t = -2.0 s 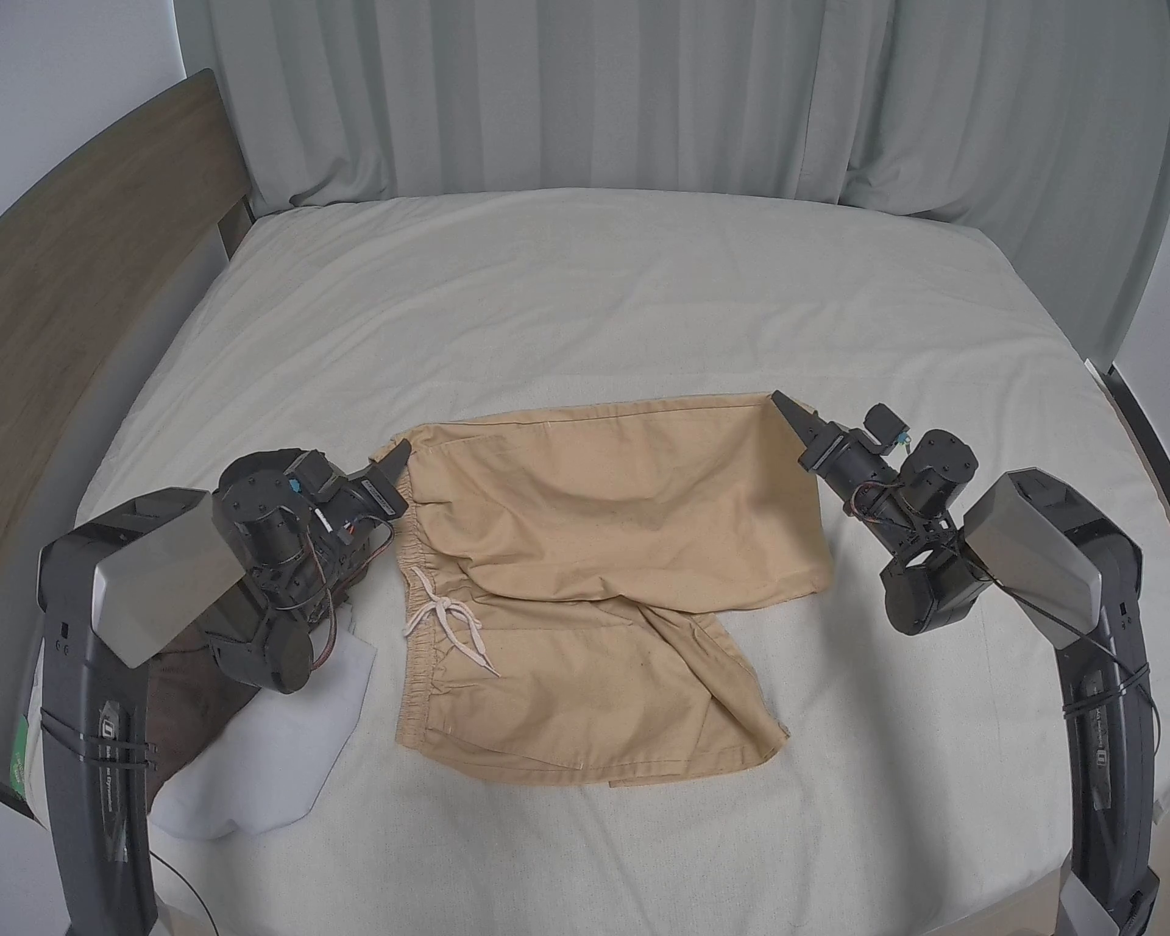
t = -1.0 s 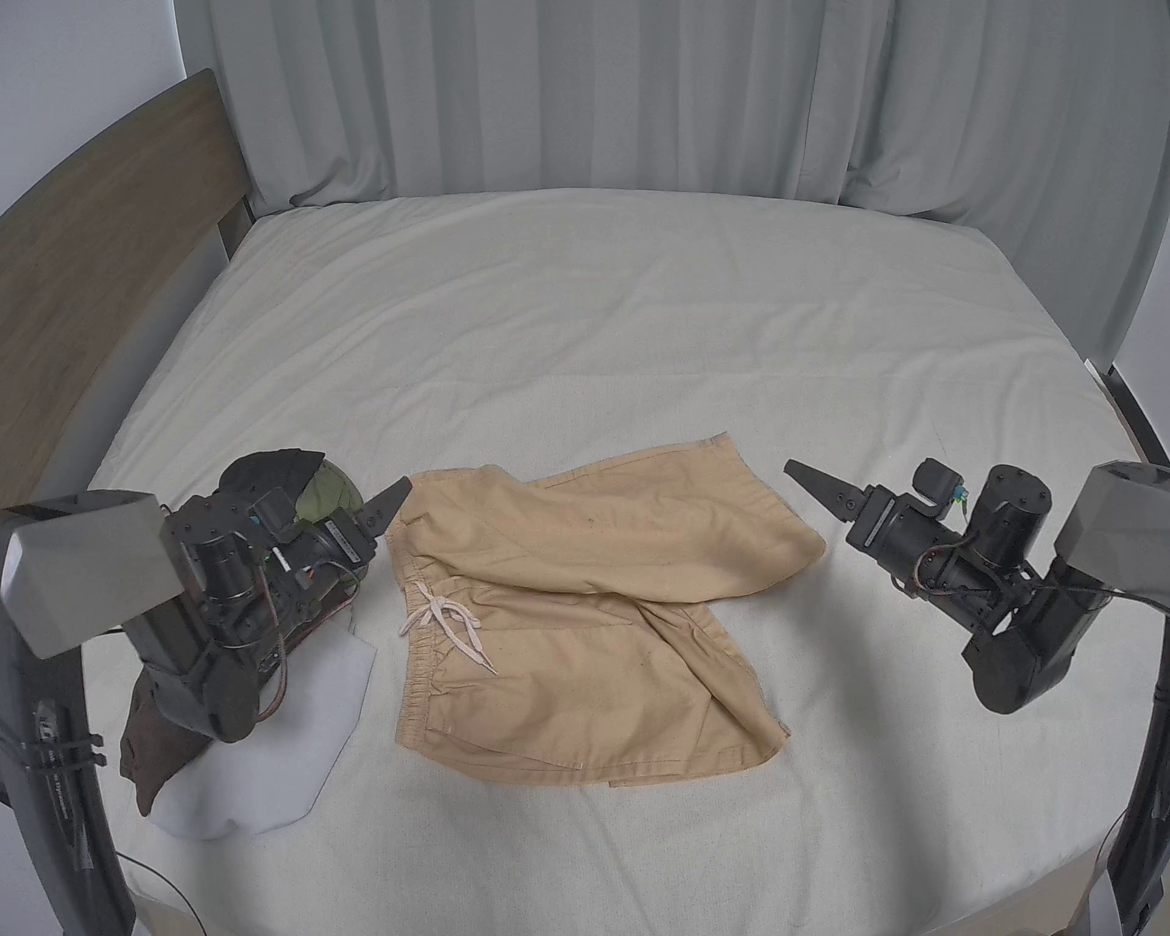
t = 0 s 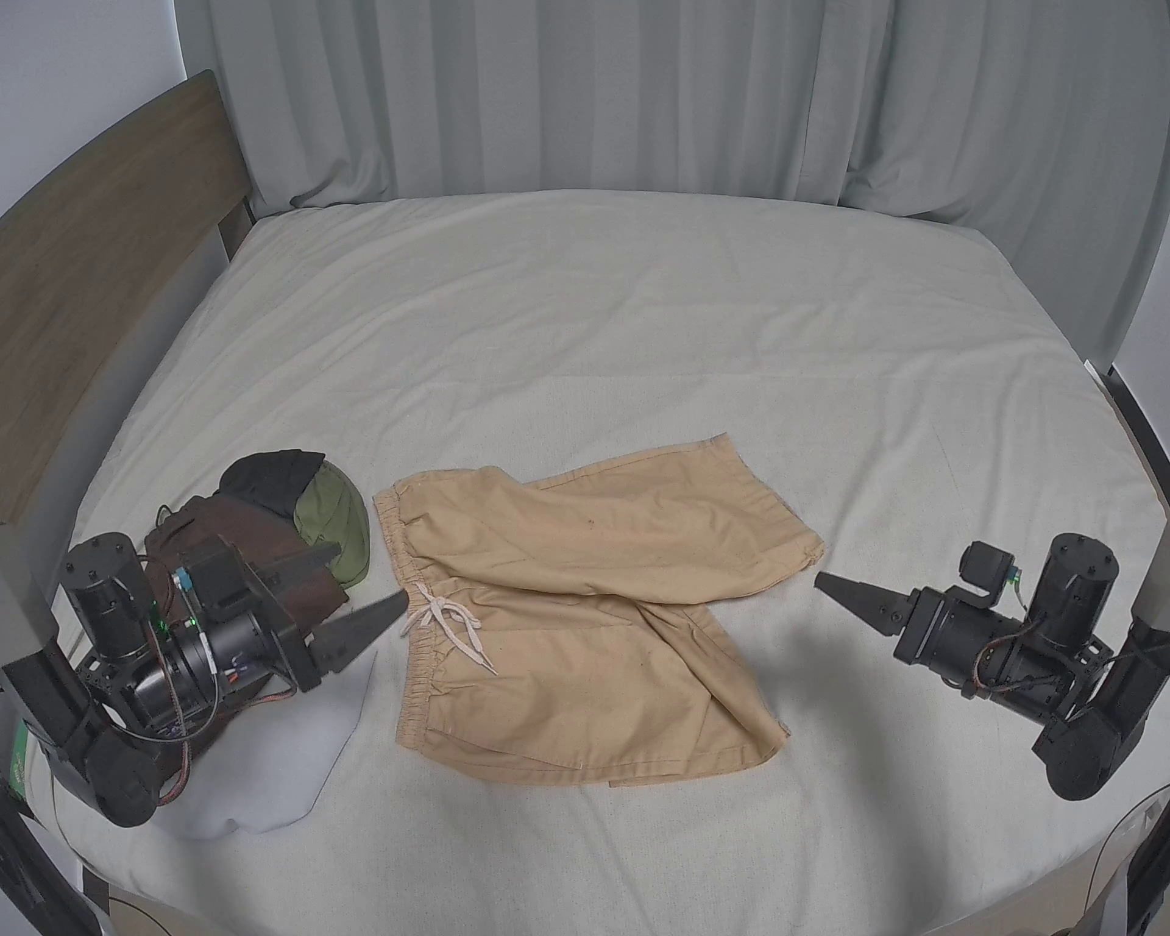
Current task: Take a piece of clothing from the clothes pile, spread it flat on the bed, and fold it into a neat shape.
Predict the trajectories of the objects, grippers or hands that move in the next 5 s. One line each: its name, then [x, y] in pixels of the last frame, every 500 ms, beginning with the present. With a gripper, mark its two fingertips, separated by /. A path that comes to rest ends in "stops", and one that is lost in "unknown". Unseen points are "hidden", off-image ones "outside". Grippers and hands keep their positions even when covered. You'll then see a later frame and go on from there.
robot's left gripper: [339, 551]/[403, 599] [331, 576]/[390, 652] [333, 592]/[392, 666] [336, 605]/[395, 678] [339, 612]/[397, 683] stops
robot's right gripper: [821, 575]/[860, 584] [798, 637]/[845, 638] [784, 678]/[833, 679] [776, 712]/[826, 714] [755, 739]/[807, 739] [728, 731]/[781, 739] [722, 710]/[775, 721] [746, 710]/[771, 715] [791, 683]/[793, 683] [813, 638]/[816, 639] [827, 608]/[830, 608]

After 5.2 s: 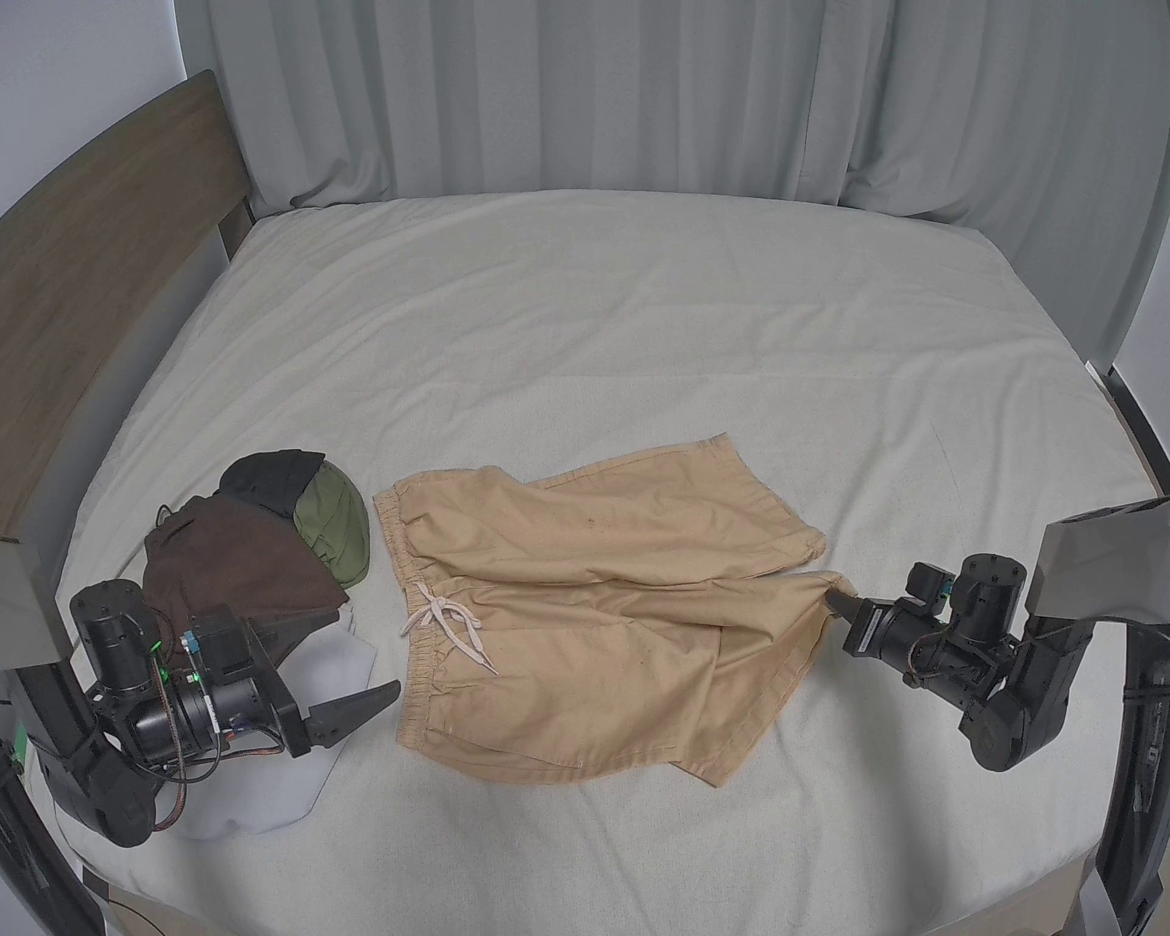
robot's left gripper: [339, 618]/[396, 688] [339, 619]/[397, 689] [340, 620]/[398, 690] [341, 621]/[398, 691] [340, 621]/[398, 691] [340, 621]/[398, 691] [339, 619]/[396, 689] [339, 619]/[396, 689] [338, 620]/[396, 689] [337, 629]/[395, 693] [348, 658]/[404, 715]
robot's right gripper: [831, 590]/[834, 590] [824, 557]/[827, 558] [810, 562]/[827, 565] [785, 636]/[838, 633] [760, 708]/[814, 695] [741, 734]/[796, 722] [718, 729]/[775, 726] [753, 732]/[756, 732] [804, 741]/[807, 740] [831, 736]/[835, 735] [803, 734]/[858, 723]

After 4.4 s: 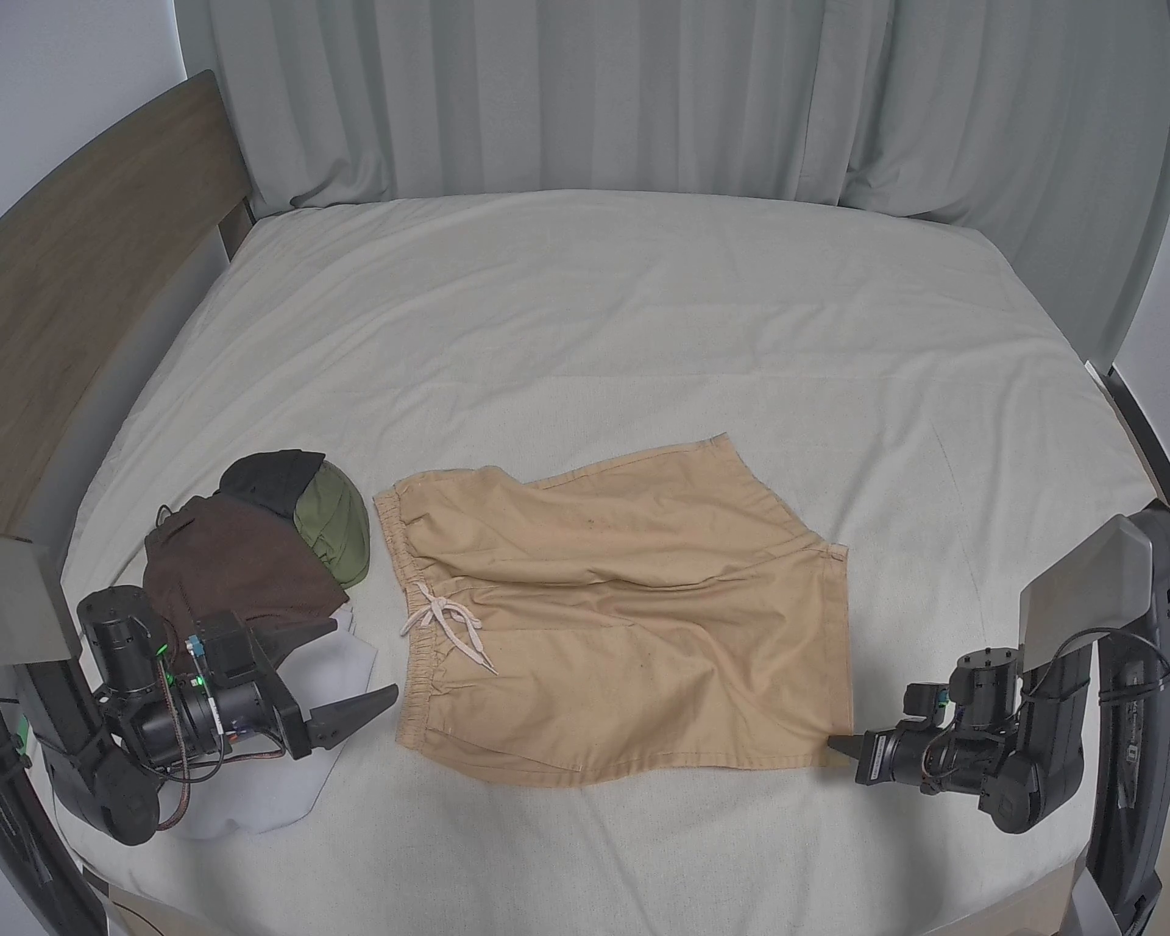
tan drawstring shorts: [616, 616] [616, 617] [616, 617] [616, 618] [616, 618] [616, 618] [616, 618] [616, 619] [616, 623] [615, 641] [614, 647]
robot's left gripper: [337, 627]/[394, 692] [345, 647]/[401, 708] [357, 693]/[413, 725] [377, 716]/[433, 726] [387, 731]/[445, 734] [404, 736]/[458, 726] [434, 738]/[438, 737] [430, 737]/[434, 736] [424, 744]/[428, 743] [399, 781]/[403, 782] [393, 781]/[418, 787]
robot's right gripper: [831, 737]/[834, 737] [803, 735]/[857, 724] [804, 732]/[859, 720] [805, 731]/[859, 719] [804, 732]/[858, 721] [803, 733]/[858, 721] [804, 735]/[858, 723] [800, 742]/[853, 730] [826, 752]/[828, 751] [833, 786]/[836, 785] [827, 784]/[842, 778]

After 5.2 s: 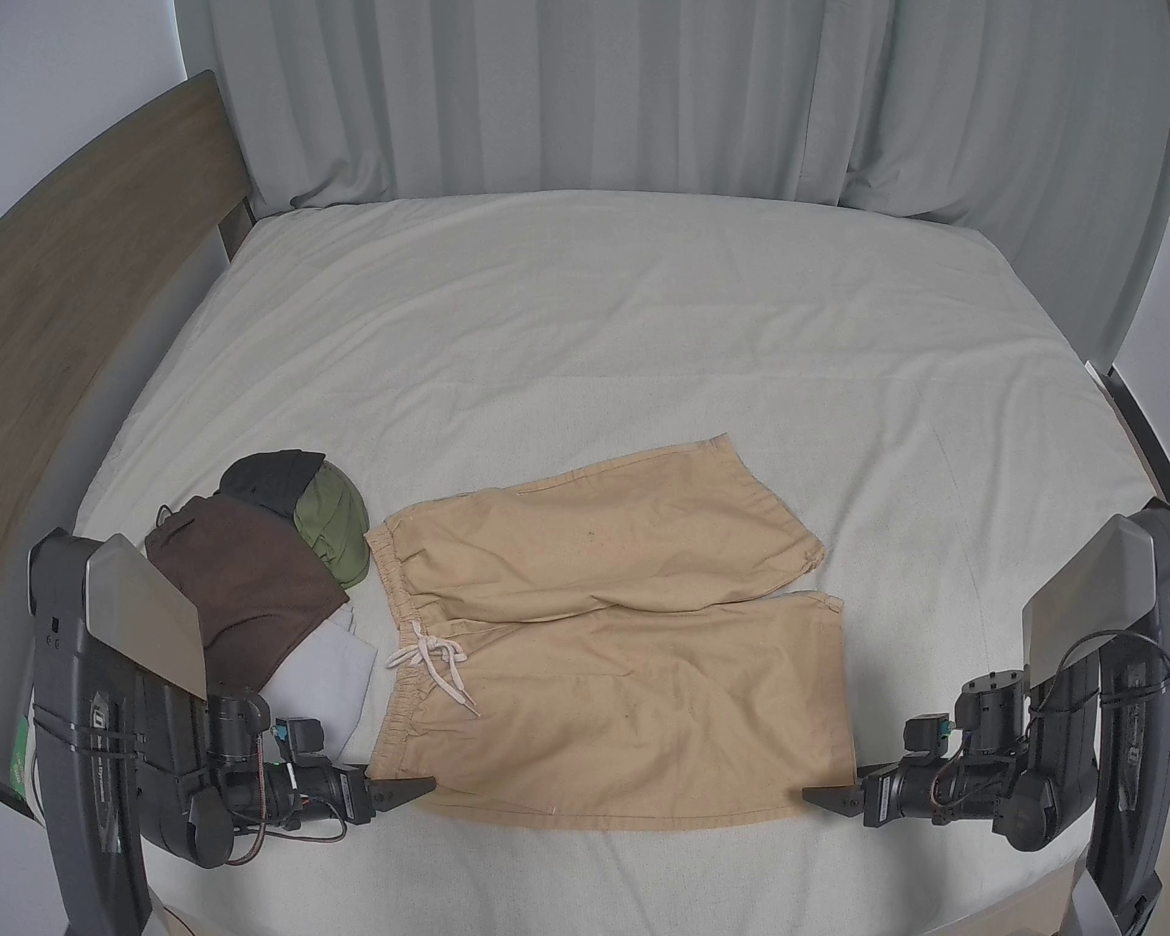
tan drawstring shorts: [614, 647] [614, 647] [614, 647] [614, 647] [614, 647] [611, 662] [611, 662] [606, 646] [602, 631] [599, 623] [597, 614]
robot's left gripper: [378, 772]/[431, 785] [378, 766]/[425, 777] [399, 772]/[404, 773] [401, 772]/[405, 773] [399, 774]/[403, 775] [384, 806]/[388, 807] [389, 808]/[393, 810] [391, 750]/[395, 751] [391, 724]/[395, 725] [389, 711]/[393, 712] [387, 701]/[391, 701]
robot's right gripper: [806, 789]/[858, 770] [804, 790]/[860, 770] [804, 793]/[859, 773] [800, 796]/[855, 775] [830, 790]/[833, 789] [835, 805]/[838, 804] [832, 799]/[835, 798] [831, 745]/[833, 744] [831, 698]/[834, 697] [834, 675]/[836, 675] [835, 657]/[837, 657]

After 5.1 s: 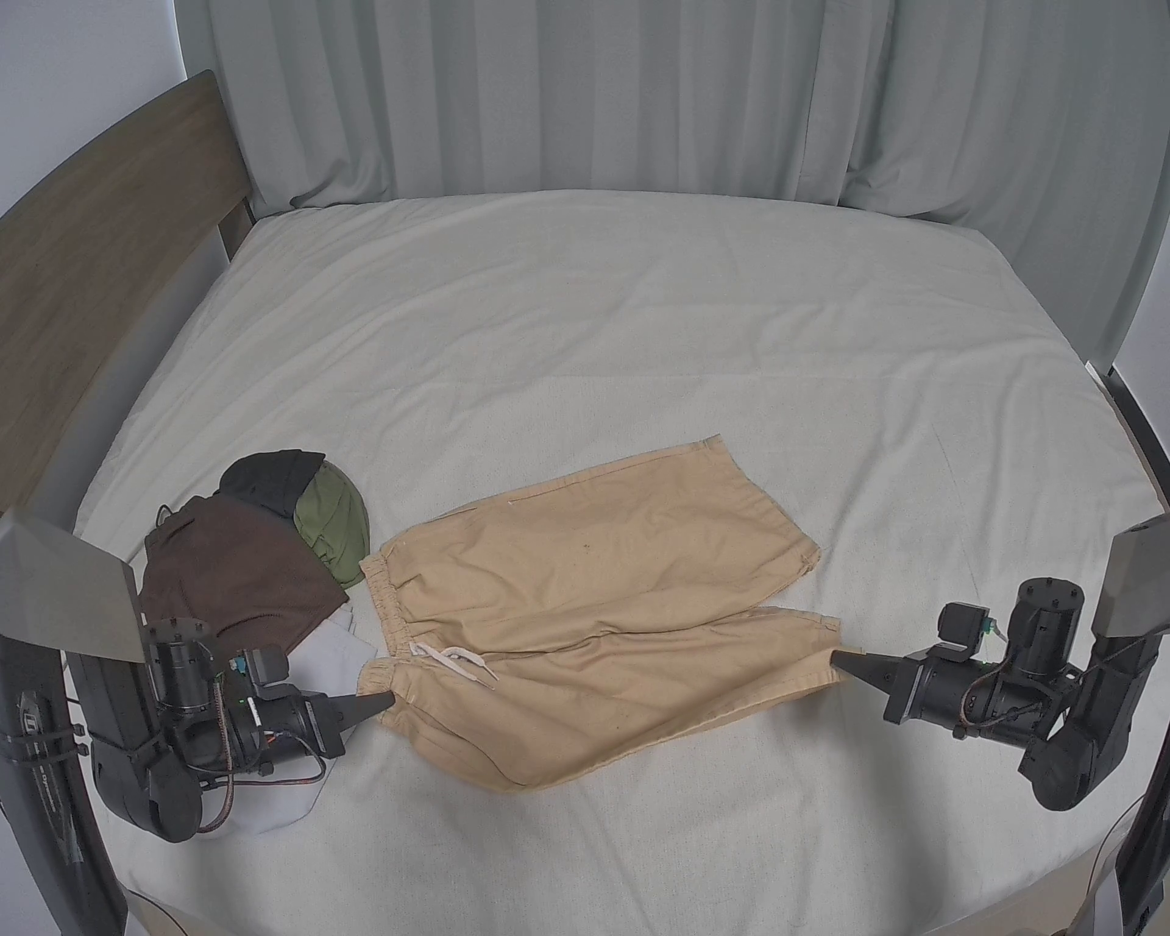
tan drawstring shorts: [596, 612] [596, 601] [598, 593] [601, 587] [604, 577] [605, 567] [607, 559] [603, 554] stops
robot's left gripper: [387, 699]/[391, 699] [383, 681]/[387, 681] [383, 665]/[387, 665] [380, 654]/[384, 654] [378, 637]/[382, 636] [373, 619]/[377, 618] [370, 599]/[374, 597] [374, 583]/[378, 581] [378, 575]/[381, 573] [372, 568]/[376, 565] [355, 569]/[380, 552]
robot's right gripper: [835, 653]/[837, 652] [832, 625]/[835, 624] [825, 592]/[828, 591] [827, 572]/[829, 572] [822, 538]/[824, 538] [822, 491]/[824, 491] [806, 448]/[808, 448] [785, 431]/[788, 431] [766, 417]/[768, 418] [755, 414]/[758, 415] [736, 415]/[767, 418]

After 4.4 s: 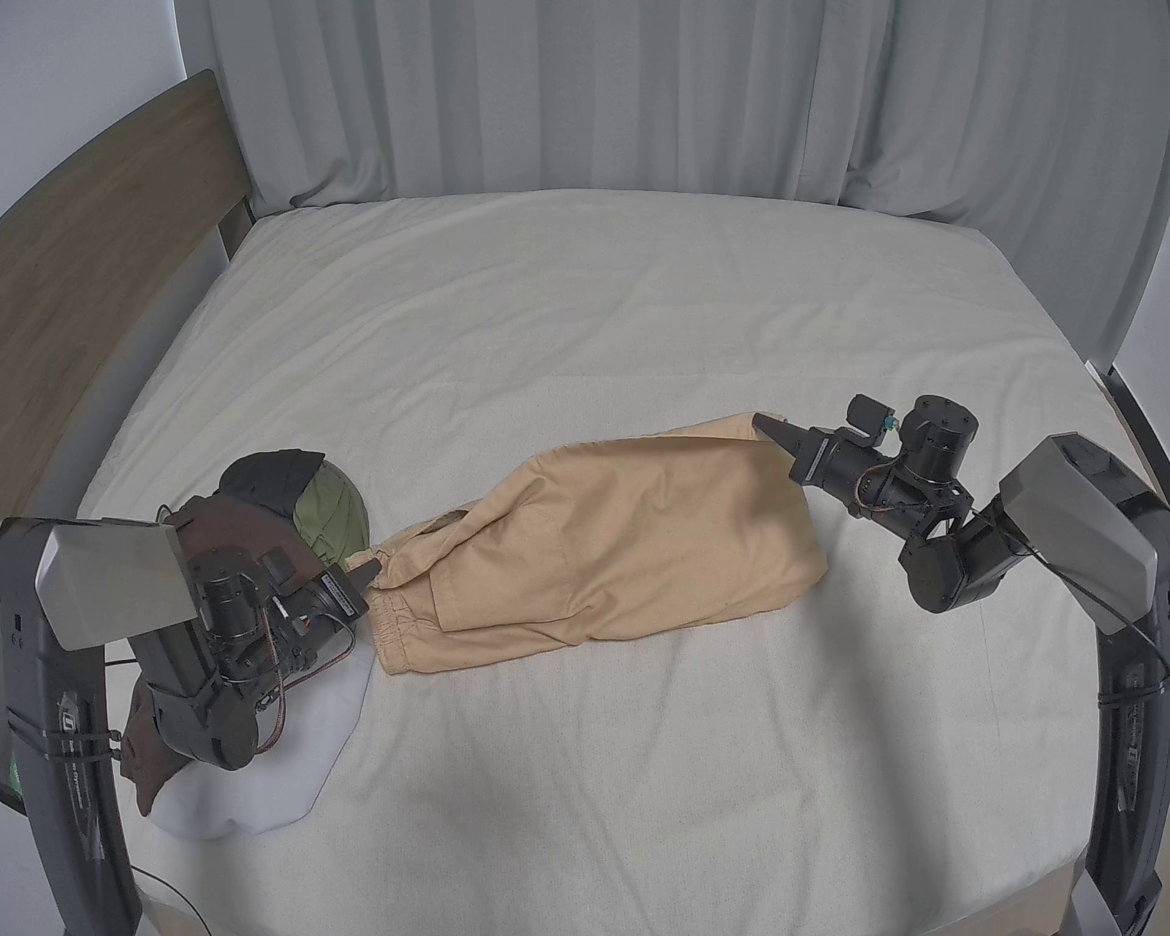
robot's left gripper: [373, 568]/[377, 566] [365, 567]/[374, 560] [334, 568]/[380, 534] [334, 541]/[379, 503] [350, 520]/[399, 484] [367, 541]/[430, 523] [360, 566]/[435, 582] [354, 572]/[430, 595] [354, 572]/[431, 595] [359, 563]/[435, 585] [350, 558]/[423, 578]
robot's right gripper: [758, 416]/[760, 416] [747, 416]/[760, 417] [721, 452]/[768, 448] [699, 502]/[749, 492] [697, 553]/[748, 540] [702, 589]/[754, 576] [703, 628]/[753, 616] [704, 629]/[756, 622] [693, 588]/[743, 596] [679, 583]/[729, 593] [674, 584]/[724, 594]

